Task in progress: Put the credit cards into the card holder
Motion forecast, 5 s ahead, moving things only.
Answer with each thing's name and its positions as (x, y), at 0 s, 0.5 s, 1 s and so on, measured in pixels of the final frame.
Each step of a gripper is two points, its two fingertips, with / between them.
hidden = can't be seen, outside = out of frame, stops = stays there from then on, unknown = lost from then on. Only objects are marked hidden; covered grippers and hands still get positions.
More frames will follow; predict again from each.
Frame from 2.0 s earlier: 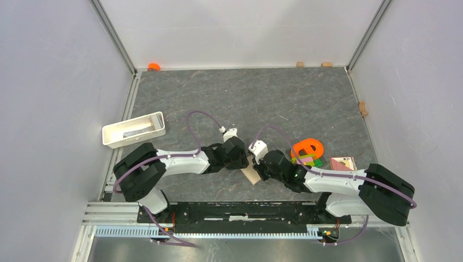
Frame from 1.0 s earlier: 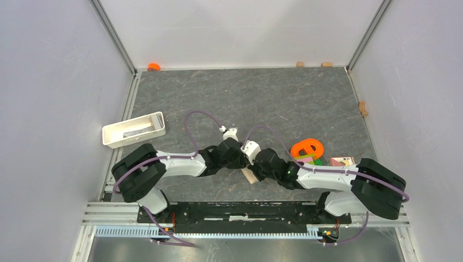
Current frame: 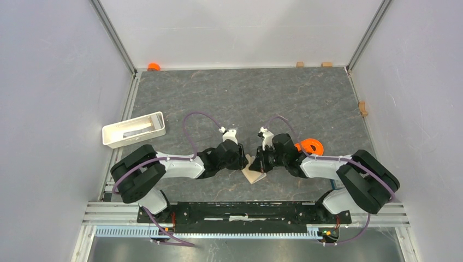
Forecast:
robot's right gripper: (252, 169)/(252, 169) (252, 168)/(252, 168) (259, 169)/(259, 169) (263, 163)/(268, 161) (257, 162)/(263, 158) (261, 164)/(266, 161) (264, 163)/(264, 163) (260, 163)/(260, 163) stops

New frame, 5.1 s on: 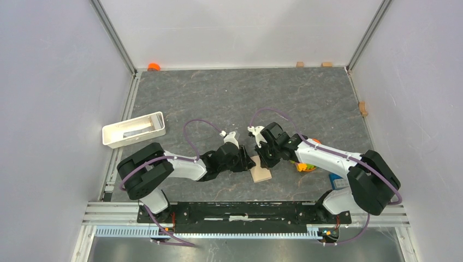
beige card holder: (259, 169) (259, 169) (259, 169) (259, 169) (259, 169) (259, 169) (259, 169) (259, 169) (258, 170) (246, 172) (244, 172)
robot's left gripper: (249, 164)/(255, 164) (249, 164)/(255, 164) (250, 164)/(255, 164) (250, 164)/(254, 164) (251, 165)/(253, 164) (251, 164)/(253, 164) (251, 165)/(252, 164) (251, 165)/(252, 164) (251, 165)/(252, 165) (236, 168)/(237, 168) (231, 173)/(235, 172)
robot's right gripper: (261, 166)/(261, 166) (262, 166)/(262, 166) (260, 166)/(260, 166) (258, 168)/(258, 168) (257, 169)/(257, 169) (258, 169)/(258, 169) (257, 170)/(257, 170) (257, 170)/(257, 170) (257, 171)/(257, 171) (243, 173)/(243, 173) (243, 173)/(243, 173)

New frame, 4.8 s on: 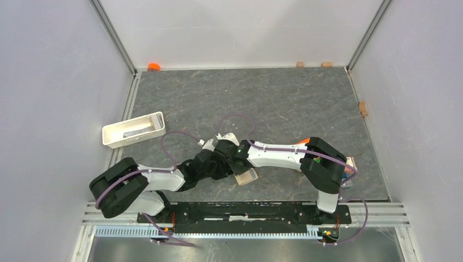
beige card holder: (244, 172) (244, 172) (244, 172) (244, 172) (237, 178) stops
robot's left gripper: (233, 171)/(236, 170) (224, 174)/(229, 173) (219, 175)/(224, 173) (213, 175)/(219, 174) (211, 174)/(218, 173) (219, 173)/(225, 171) (224, 174)/(229, 173) stops
robot's right gripper: (243, 173)/(243, 173) (242, 173)/(242, 173) (242, 173)/(242, 172) (240, 172)/(242, 170) (233, 177)/(236, 175) (233, 174)/(236, 172) (235, 174)/(237, 172) (237, 174)/(238, 173) (237, 172)/(237, 172) (239, 172)/(239, 172) (236, 174)/(236, 174)

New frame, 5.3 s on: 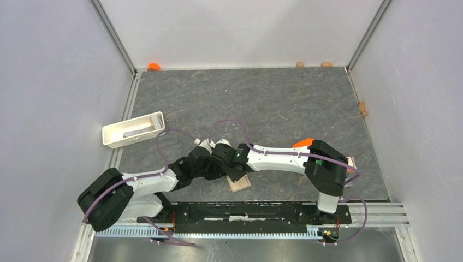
robot's left gripper: (226, 173)/(230, 172) (226, 173)/(230, 172) (226, 173)/(230, 172) (233, 163)/(240, 162) (223, 166)/(234, 167) (219, 176)/(229, 176) (225, 172)/(233, 173) (227, 172)/(236, 173) stops
robot's right gripper: (236, 176)/(236, 176) (236, 174)/(236, 174) (235, 172)/(235, 172) (247, 163)/(263, 154) (249, 165)/(264, 157) (243, 177)/(253, 174) (231, 168)/(242, 166) (236, 168)/(246, 167) (242, 174)/(251, 173) (243, 174)/(249, 173) (246, 174)/(251, 173)

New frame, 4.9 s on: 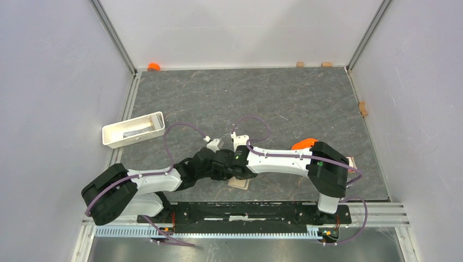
robot's right gripper: (245, 173)/(250, 173) (248, 173)/(251, 173) (249, 172)/(252, 172) (250, 172)/(250, 172) (246, 171)/(246, 171) (241, 170)/(241, 170) stops

